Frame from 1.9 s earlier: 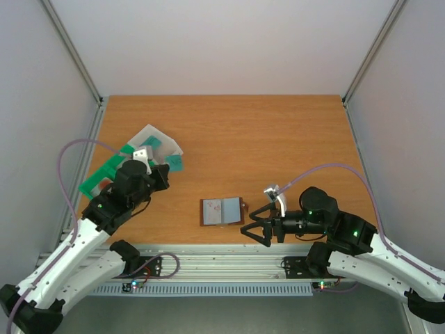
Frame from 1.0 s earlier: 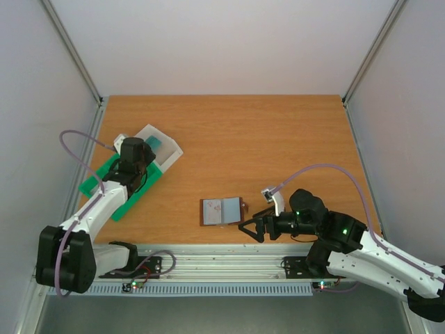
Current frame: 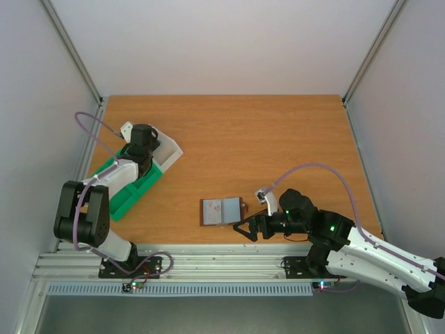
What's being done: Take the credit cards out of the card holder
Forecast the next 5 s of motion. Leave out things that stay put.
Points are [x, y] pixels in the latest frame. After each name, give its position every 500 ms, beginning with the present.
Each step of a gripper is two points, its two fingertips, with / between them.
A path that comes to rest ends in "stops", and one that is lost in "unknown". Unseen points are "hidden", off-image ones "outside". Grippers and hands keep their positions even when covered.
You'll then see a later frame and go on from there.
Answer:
robot's left gripper: [143, 139]/[144, 139] [145, 141]/[145, 141] [145, 140]/[146, 140] [144, 140]/[146, 138] [143, 142]/[145, 140] [140, 139]/[147, 134] [132, 141]/[154, 128] [162, 173]/[178, 167] [181, 192]/[193, 188] [186, 199]/[194, 195] [193, 201]/[199, 198]
robot's right gripper: [234, 229]/[249, 219] [234, 229]/[249, 220] [234, 229]/[249, 220] [234, 229]/[250, 220] [234, 229]/[250, 220] [238, 228]/[255, 218] [237, 224]/[257, 217] [229, 218]/[239, 216] [219, 214]/[224, 214] stops

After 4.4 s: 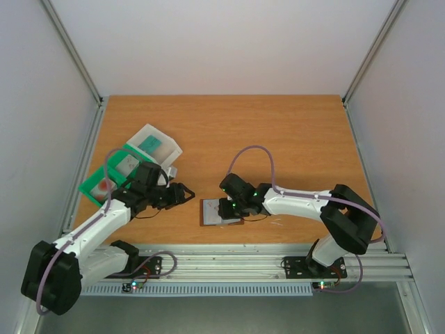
white card with red pattern: [212, 212] [212, 212] [212, 212] [212, 212] [212, 212] [213, 211] [216, 211] [220, 211] [223, 211] [225, 210] [223, 203]
robot's left gripper: [185, 198]/[194, 195] [193, 200]/[199, 198] [204, 206]/[206, 205] [205, 208]/[206, 208] [205, 208]/[206, 207] [205, 207]/[206, 207] [205, 207]/[206, 207] [205, 207]/[206, 207] [204, 207]/[209, 205] [201, 200]/[209, 196] [199, 201]/[206, 195]
robot's right gripper: [218, 213]/[223, 213] [219, 213]/[222, 213] [219, 214]/[222, 214] [219, 213]/[221, 214] [217, 214]/[220, 214] [219, 214]/[219, 214] [222, 212]/[223, 212] [225, 212]/[226, 212] [228, 212]/[229, 213] [231, 212]/[231, 212] [228, 205]/[229, 205]

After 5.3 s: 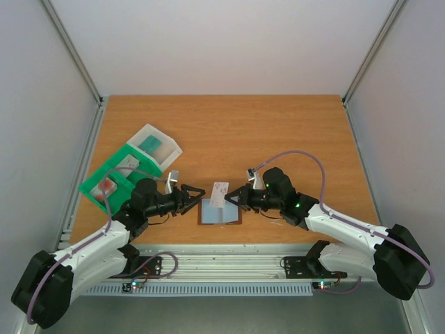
white card with red pattern: [219, 195] [217, 190] [216, 186] [217, 189] [220, 200] [220, 207] [219, 209] [217, 202] [212, 185] [210, 182] [207, 180]
robot's left gripper: [200, 199]/[204, 192] [202, 193]/[204, 187] [205, 191]/[206, 190] [208, 194]/[208, 194] [209, 203]/[209, 203] [207, 210]/[207, 210] [207, 212]/[207, 212] [199, 196]/[201, 195] [195, 195]/[197, 191] [199, 189]/[199, 187] [199, 188]/[199, 188]
robot's right gripper: [225, 198]/[226, 198] [222, 189]/[222, 189] [219, 187]/[220, 188] [222, 192]/[227, 195] [231, 196]/[242, 193] [226, 202]/[233, 200] [226, 202]/[227, 202] [224, 196]/[225, 196] [222, 180]/[222, 180] [220, 178]/[220, 178] [220, 180]/[223, 183]

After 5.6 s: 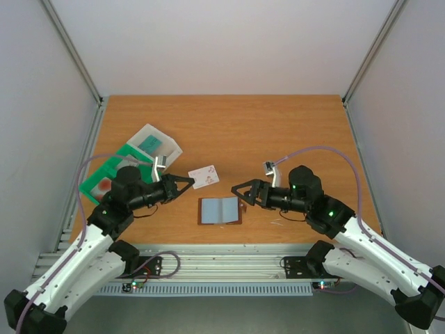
white card with red pattern: [204, 177] [171, 168] [143, 167] [137, 166] [131, 166] stops
robot's left gripper: [193, 180]/[193, 180] [164, 172]/[164, 171] [139, 169]/[139, 168] [130, 165]/[130, 165] [125, 158]/[125, 158] [124, 159]/[124, 159] [123, 160]/[123, 160] [122, 161]/[123, 161] [121, 162]/[122, 161] [118, 162]/[120, 160] [116, 164]/[123, 157]
robot's right gripper: [232, 191]/[244, 194] [237, 197]/[252, 198] [240, 199]/[255, 201] [240, 199]/[256, 201] [241, 199]/[257, 200] [240, 199]/[256, 201] [240, 199]/[257, 201] [241, 200]/[258, 201] [242, 200]/[259, 202] [243, 201]/[261, 202] [245, 200]/[264, 200]

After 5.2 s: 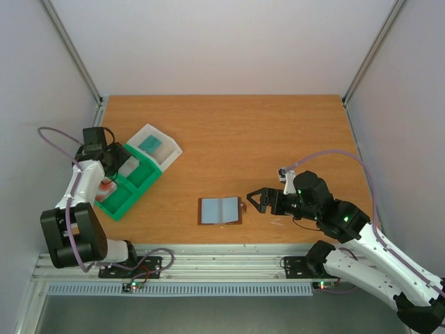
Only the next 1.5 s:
robot's left gripper: [116, 164]/[127, 152] [132, 167]/[149, 151] [177, 185]/[194, 180] [179, 171]/[194, 176]
robot's right gripper: [247, 198]/[267, 198] [259, 193]/[281, 194] [260, 193]/[283, 194] [262, 183]/[286, 181]

